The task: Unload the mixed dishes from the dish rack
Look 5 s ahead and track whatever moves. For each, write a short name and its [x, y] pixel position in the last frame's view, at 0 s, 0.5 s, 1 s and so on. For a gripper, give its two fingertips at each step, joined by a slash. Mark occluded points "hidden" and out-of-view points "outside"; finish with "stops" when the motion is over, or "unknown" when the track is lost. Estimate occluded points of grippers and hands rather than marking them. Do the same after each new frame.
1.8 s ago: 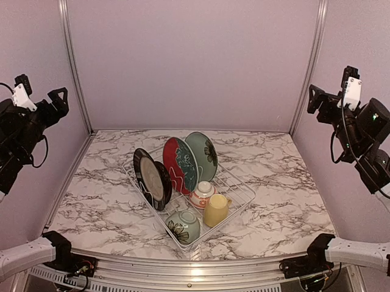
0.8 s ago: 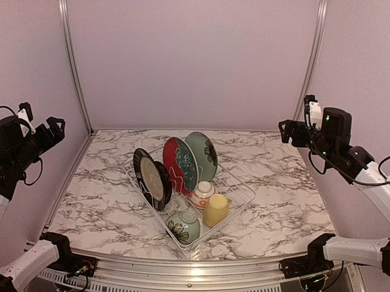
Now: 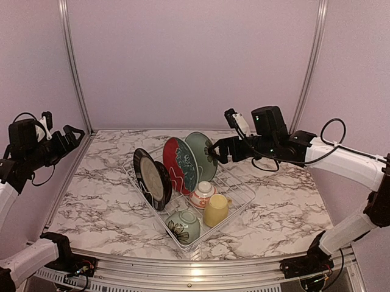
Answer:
pale green flower plate: [200, 158] [200, 158] [200, 158] [200, 158] [200, 158] [203, 149] [207, 140] [225, 127] [262, 139] [281, 156] [276, 159]
robot's left gripper: [67, 146]/[84, 133] [81, 160]/[96, 147] [77, 158]/[95, 149] [78, 135]/[95, 127] [83, 128]/[100, 123] [81, 130]/[99, 127] [79, 135]/[97, 130] [77, 138]/[96, 134] stops
robot's right gripper: [209, 151]/[228, 146] [200, 145]/[223, 141] [205, 154]/[220, 150] [202, 149]/[210, 147] [205, 148]/[207, 147] [207, 145]/[209, 144] [214, 129]/[217, 128] [234, 118]/[236, 118] [279, 125]/[280, 127] [296, 160]/[297, 162] [287, 161]/[287, 162]

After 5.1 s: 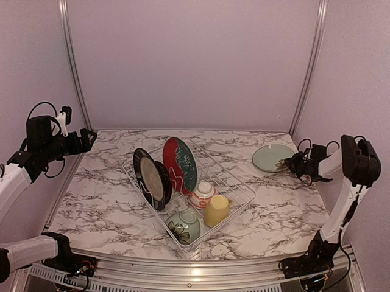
robot's right gripper: [286, 160]/[286, 161] [285, 159]/[291, 168] [291, 153]/[305, 160] [247, 129]/[268, 129] [208, 135]/[226, 130] [177, 153]/[198, 145] [184, 163]/[199, 156] [187, 163]/[195, 158] [186, 162]/[192, 159] [189, 159]/[192, 158] [190, 153]/[192, 152]

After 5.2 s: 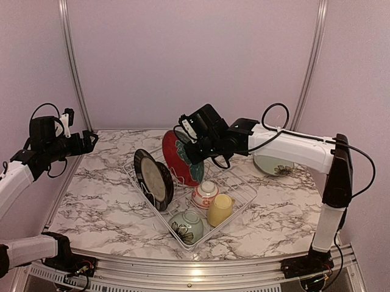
red and teal plate: [183, 158] [185, 137] [214, 120] [254, 120] [283, 135] [281, 144] [278, 152] [276, 155] [276, 155] [279, 159] [276, 159]
robot's left gripper: [78, 141]/[97, 137] [77, 144]/[96, 139] [69, 152]/[90, 148] stops
robot's right gripper: [190, 150]/[193, 149] [195, 129]/[198, 128] [226, 113]/[229, 113] [274, 116]/[275, 118] [293, 142]/[294, 144] [293, 148]/[294, 150] [289, 155]/[290, 157] [287, 158]/[287, 160] [286, 155]/[289, 160] [291, 155]/[302, 165] [287, 143]/[301, 150]

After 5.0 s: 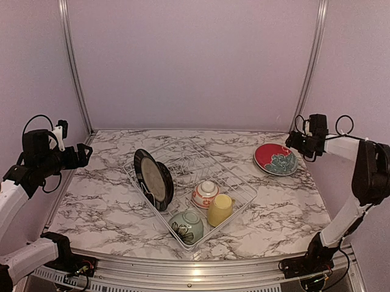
robot's right gripper: [285, 142]/[300, 149] [243, 134]/[259, 135] [214, 132]/[231, 130] [188, 149]/[205, 142] [171, 172]/[185, 166] [162, 177]/[176, 171] [164, 173]/[171, 170] [164, 172]/[169, 170] [166, 171]/[169, 170] [169, 170]/[171, 169] [172, 167]/[173, 166]

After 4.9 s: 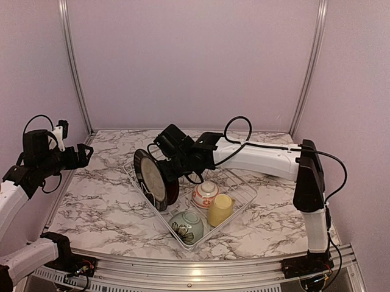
small dark red floral plate: [165, 183] [177, 165] [205, 152] [252, 137] [283, 145] [279, 153] [277, 156] [277, 158] stops
robot's left gripper: [72, 152]/[92, 150] [72, 153]/[93, 150] [73, 153]/[93, 150] [73, 153]/[93, 150] [73, 153]/[93, 150] [73, 153]/[93, 151] [73, 153]/[93, 150] [73, 153]/[93, 150] [73, 154]/[94, 151] [74, 155]/[94, 152] [79, 157]/[98, 154]
robot's right gripper: [171, 168]/[172, 168] [180, 152]/[181, 152] [213, 139]/[214, 139] [268, 132]/[268, 132] [298, 146]/[298, 146] [292, 153]/[292, 153] [289, 156]/[289, 157] [289, 154]/[294, 159] [290, 149]/[300, 155] [259, 143]/[273, 144] [245, 138]/[261, 139]

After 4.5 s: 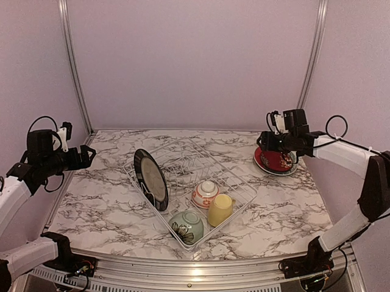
cream plate with dark striped rim: [151, 180] [151, 180] [151, 180] [151, 180] [151, 180] [151, 180] [151, 179] [151, 176] [157, 166] [186, 143] [245, 123]
robot's right gripper: [258, 141]/[273, 143] [239, 139]/[256, 140] [187, 153]/[205, 147] [153, 164]/[174, 158] [152, 175]/[165, 170] [158, 174]/[162, 172] [158, 172]/[161, 170] [158, 170]/[160, 168] [163, 158]/[165, 156] [194, 134]/[196, 134] [269, 121]/[271, 122]

